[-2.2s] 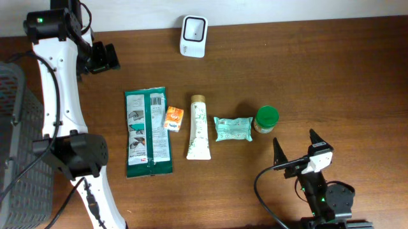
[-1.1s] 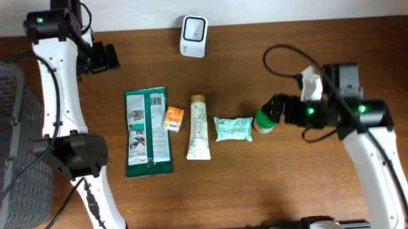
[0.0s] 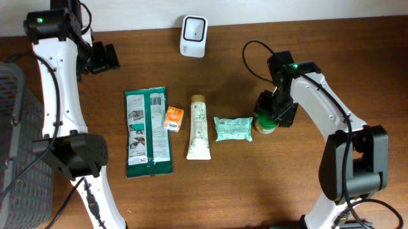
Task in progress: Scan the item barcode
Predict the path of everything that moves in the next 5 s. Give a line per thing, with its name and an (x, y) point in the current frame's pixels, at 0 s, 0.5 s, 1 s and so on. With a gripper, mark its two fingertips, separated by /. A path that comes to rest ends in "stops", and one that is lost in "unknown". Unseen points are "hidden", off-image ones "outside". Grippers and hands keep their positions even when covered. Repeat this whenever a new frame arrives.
green-lidded jar: (266, 121) (268, 108) (266, 116) (266, 119) (265, 118) (261, 114) (260, 113) (257, 108) (234, 95) (228, 87) hidden
right gripper: (256, 114)/(284, 125) (263, 106)/(276, 115) (259, 111)/(275, 121) (255, 109)/(284, 122) (253, 104)/(286, 121) (249, 99)/(281, 106) (251, 103)/(279, 115) (250, 101)/(269, 111) (230, 86)/(244, 100) (219, 68)/(231, 80) (195, 18)/(206, 18)

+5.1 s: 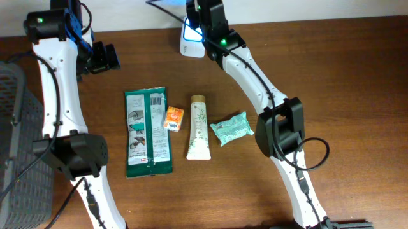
light teal wipes pack: (232, 129) (232, 129) (232, 129) (232, 129) (232, 129) (232, 129) (231, 130) (227, 109) (220, 85) hidden hidden
right gripper: (190, 8)/(201, 5) (192, 13)/(203, 10) (203, 56)/(213, 68) (244, 62)/(263, 70) (285, 68)/(314, 72) (250, 96)/(276, 95) (237, 125)/(246, 127) (234, 101)/(241, 104) (229, 78)/(234, 82) (203, 32)/(210, 32) (191, 7)/(200, 5)

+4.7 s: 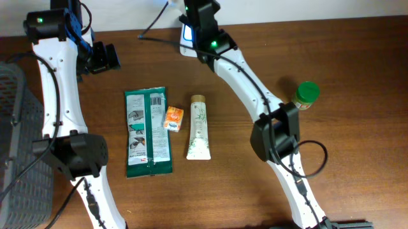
light teal wipes pack: hidden hidden hidden (288, 52) (302, 80) stops
white tube with gold cap: (199, 128) (199, 128) (199, 128) (199, 128) (199, 128) (199, 128) (193, 127) (189, 128) hidden hidden hidden
left gripper: (117, 66)/(112, 46) (117, 66)/(112, 46) (117, 66)/(112, 46) (117, 66)/(112, 46) (117, 66)/(112, 46) (118, 64)/(112, 44) (121, 60)/(114, 40) stops
right gripper: (189, 8)/(197, 5) (193, 7)/(201, 5) (234, 18)/(239, 22) (292, 47)/(297, 54) (305, 76)/(324, 81) (234, 87)/(256, 86) (197, 112)/(215, 110) (187, 124)/(199, 122) (198, 109)/(208, 113) (219, 96)/(231, 103) (246, 94)/(262, 98)

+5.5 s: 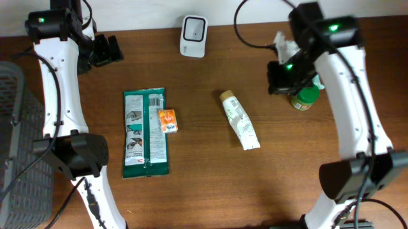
white tube with gold cap: (240, 121) (239, 122) (237, 125) (237, 125) (222, 118) (207, 111) (199, 113) (194, 115) (206, 86) (205, 42) (206, 26)
right gripper: (270, 92)/(290, 94) (240, 126)/(257, 124) (231, 139)/(247, 132) (237, 138)/(249, 132) (223, 128)/(234, 123) (210, 119)/(219, 114) (201, 120)/(210, 117) (192, 125)/(202, 122) (202, 100)/(209, 102) (201, 55)/(210, 63) (200, 28)/(211, 28)

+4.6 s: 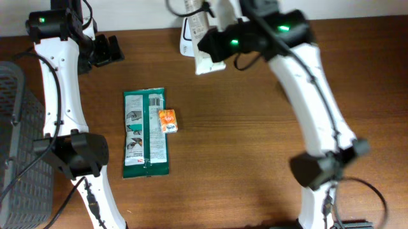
green-lidded jar: hidden (305, 96) (305, 96) hidden (313, 95) stops
white tube with gold cap: (203, 32) (207, 24) (207, 31) (273, 109) hidden hidden (298, 109) stops
small orange tissue pack: (168, 121) (168, 121) (168, 121) (168, 121) (168, 121) (168, 121) (168, 123) (197, 79) (214, 69) hidden hidden
right gripper: (198, 45)/(208, 53) (201, 24)/(211, 22) (201, 33)/(212, 31) (263, 111)/(278, 111) (232, 101)/(254, 98) (194, 112)/(206, 105) (171, 126)/(175, 115) (201, 83)/(204, 79) (218, 75)/(219, 71) (214, 56)/(218, 52) (196, 31)/(204, 27)

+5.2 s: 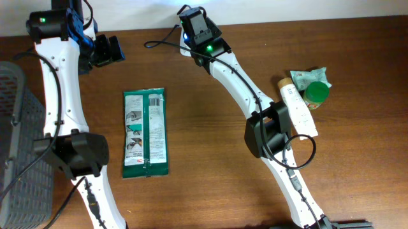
small orange tissue pack: hidden (216, 32) (303, 97) (324, 125) (324, 125) (324, 125) (324, 125) hidden hidden hidden hidden
flat green and white package: (145, 133) (145, 133) (145, 133) (145, 133) (145, 133) (145, 133) (147, 133) (157, 133) (172, 137) stops
left gripper: (122, 59)/(115, 38) (122, 59)/(115, 38) (122, 59)/(115, 38) (122, 55)/(115, 34) (108, 59)/(103, 38) (123, 84)/(120, 64) (136, 110)/(134, 91) (145, 123)/(144, 106) (170, 123)/(164, 108) (176, 122)/(169, 107) (176, 122)/(169, 107)
right gripper: (189, 20)/(199, 17) (221, 38)/(221, 27) (303, 97)/(312, 94) (280, 79)/(305, 78) (208, 89)/(223, 85) (207, 89)/(222, 86) (205, 90)/(221, 87) (203, 92)/(219, 89) (199, 92)/(226, 91) stops

